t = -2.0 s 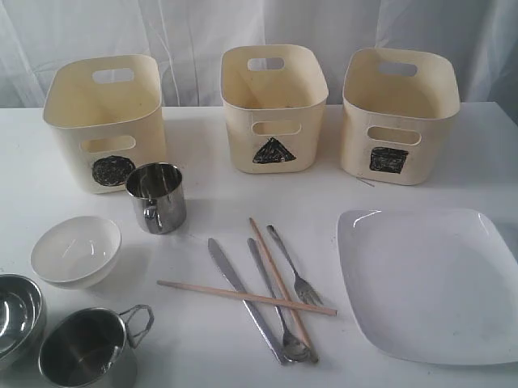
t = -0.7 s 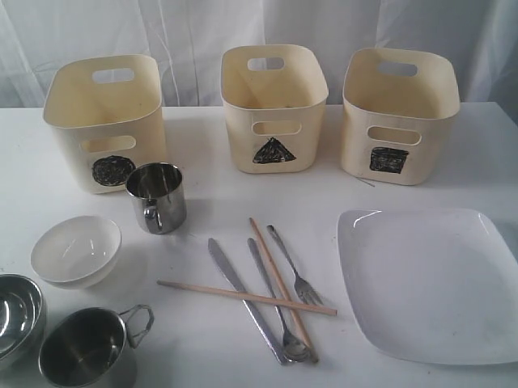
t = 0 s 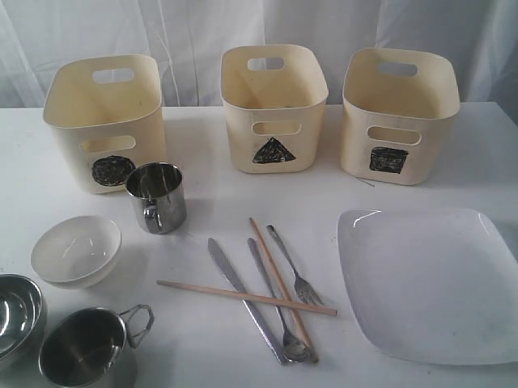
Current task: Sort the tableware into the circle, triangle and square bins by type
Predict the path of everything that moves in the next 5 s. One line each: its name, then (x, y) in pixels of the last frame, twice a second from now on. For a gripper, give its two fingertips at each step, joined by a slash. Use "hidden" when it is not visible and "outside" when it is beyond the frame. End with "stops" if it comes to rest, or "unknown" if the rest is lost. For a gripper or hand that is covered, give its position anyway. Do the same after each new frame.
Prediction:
steel bowl: (11, 320) (11, 320) (11, 320) (13, 319) (17, 270) (15, 50) (79, 34) (110, 57) (109, 84) (104, 112) (104, 123)
robot's left gripper: outside outside outside outside outside outside (66, 1)/(80, 5) (71, 35)/(84, 39) (75, 37)/(109, 48) outside outside

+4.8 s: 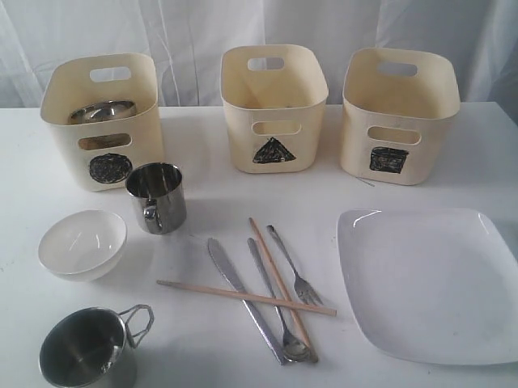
white bowl: (83, 245) (83, 245) (83, 245) (83, 245) (83, 245) (78, 246) (66, 153) (80, 26) (97, 75) (99, 124) (101, 127)
robot's left gripper: outside outside (13, 8)/(17, 8) outside (16, 227)/(57, 234) (40, 237)/(71, 242) outside outside (87, 69)/(93, 69) (75, 63)/(109, 68) (72, 153)/(108, 149)

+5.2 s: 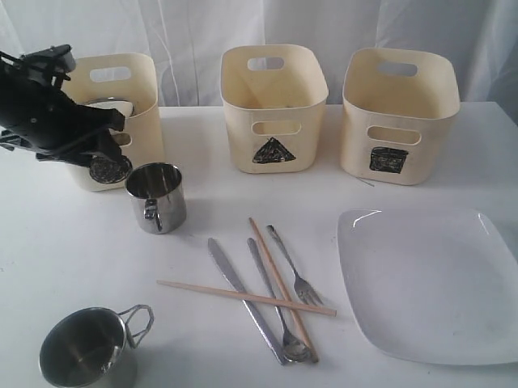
steel mug: (156, 198) (153, 200) (136, 164) (106, 62) (105, 51) (113, 125) (109, 144) stops
steel mug: (91, 353) (91, 353) (91, 353) (91, 353) (91, 353) (91, 353) (91, 353) (91, 353) (76, 342) (79, 327) (81, 319)
robot's left gripper: (93, 162)/(127, 153) (127, 213)/(158, 201) (135, 209)/(142, 206) outside (101, 86)/(109, 89) (89, 92)/(121, 91) (51, 67)/(89, 69) (59, 249)/(83, 263) (81, 320)/(97, 344) (95, 309)/(97, 310) (100, 213)/(102, 214)

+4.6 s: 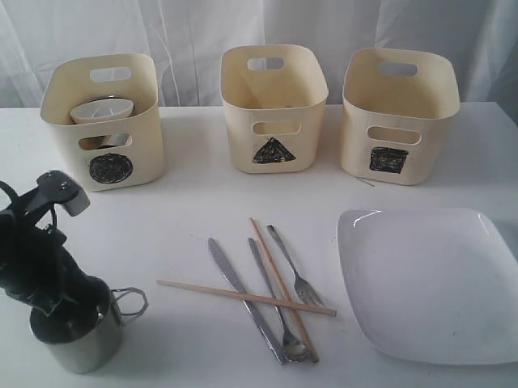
steel mug: (80, 324) (81, 318) (83, 313) (82, 268) (84, 88) (106, 83) (122, 89) (130, 99) stops
robot's left gripper: (98, 300)/(99, 301) (98, 193)/(100, 194) (78, 223)/(101, 250) (88, 279)/(103, 297) outside (83, 45)/(104, 51) (56, 7)/(82, 13) outside outside outside outside

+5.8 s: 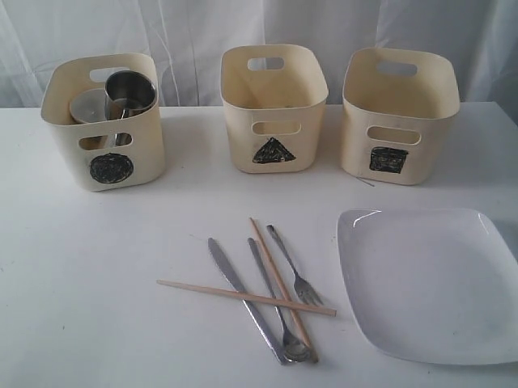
wooden chopstick: (247, 297) (247, 297) (247, 297) (247, 297) (247, 297) (247, 297) (247, 297) (247, 297) (247, 297) (237, 310) (209, 235)
robot's right gripper: outside outside outside outside (308, 100)/(308, 100) (472, 139)/(472, 139) (311, 309)/(312, 306) (302, 325)/(307, 298) (293, 330)/(296, 292) (295, 331)/(296, 315) (282, 276)/(283, 269)

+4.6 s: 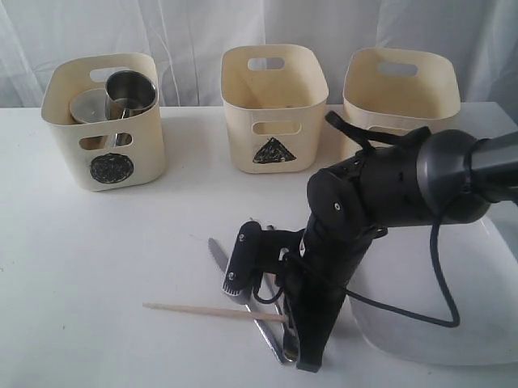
wooden chopstick: (235, 314) (202, 216) (291, 5) (264, 75) (257, 118) stops
robot's right gripper: (295, 325)/(296, 318) (274, 247)/(275, 241) (291, 25)/(296, 23) (264, 63)/(287, 56) (269, 111)/(289, 108) (231, 309)/(232, 309) (210, 309)/(240, 285) (241, 305)/(273, 288) (226, 294)/(258, 280) (229, 311)/(260, 296) (228, 324)/(248, 311)

